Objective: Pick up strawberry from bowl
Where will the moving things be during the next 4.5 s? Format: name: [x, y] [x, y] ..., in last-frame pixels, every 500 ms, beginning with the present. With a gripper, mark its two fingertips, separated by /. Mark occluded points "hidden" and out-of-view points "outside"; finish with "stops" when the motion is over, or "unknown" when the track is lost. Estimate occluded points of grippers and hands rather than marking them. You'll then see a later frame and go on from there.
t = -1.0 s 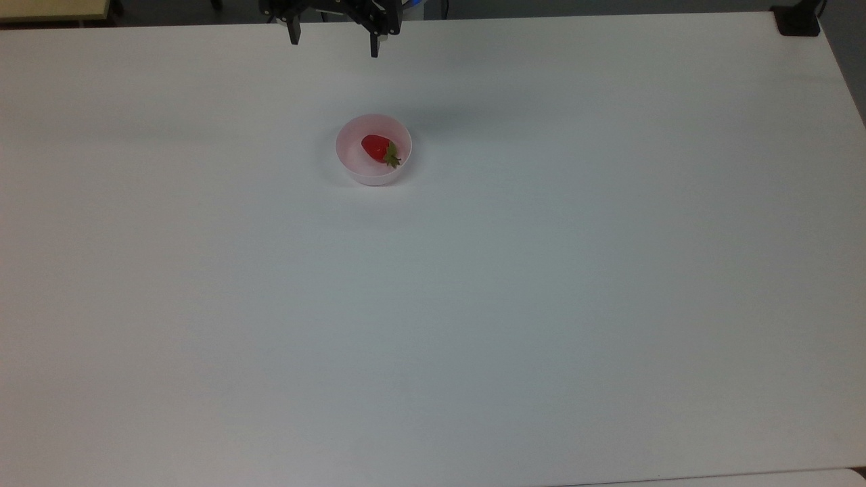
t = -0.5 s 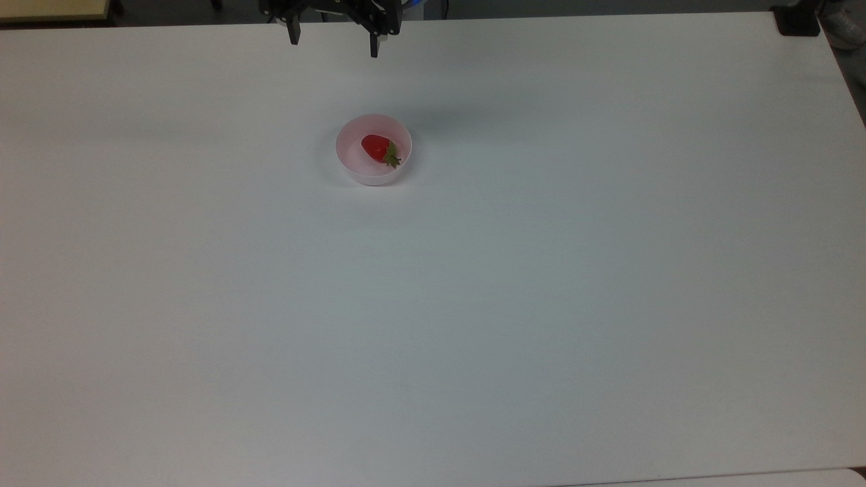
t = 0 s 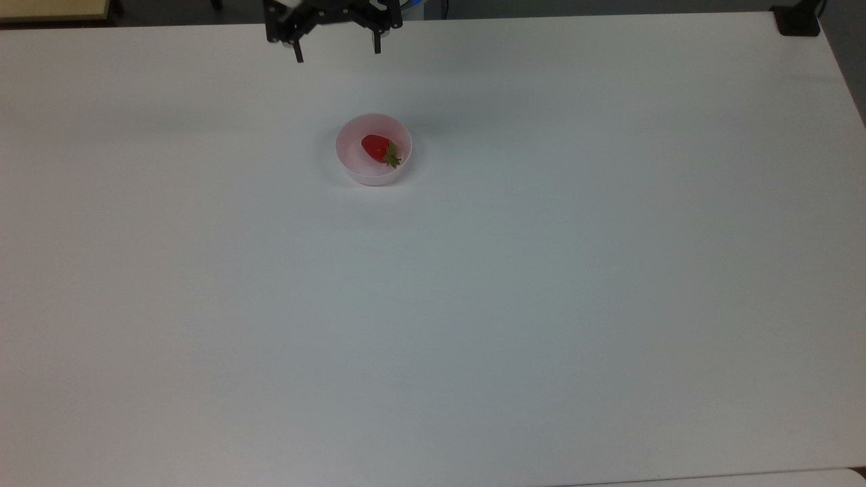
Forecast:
red strawberry: [380, 150] [380, 150] [380, 150] [380, 150] [379, 151] [375, 148] [324, 149] [238, 212] [202, 247] [166, 259]
gripper: [302, 56]/[372, 46] [320, 116]/[369, 88] [336, 138]/[373, 111] [351, 150]/[381, 126] [365, 163]/[392, 142] [363, 153]/[383, 139] [313, 150]/[340, 140] [226, 215]/[257, 213] [183, 242]/[216, 243] [176, 219]/[242, 225]

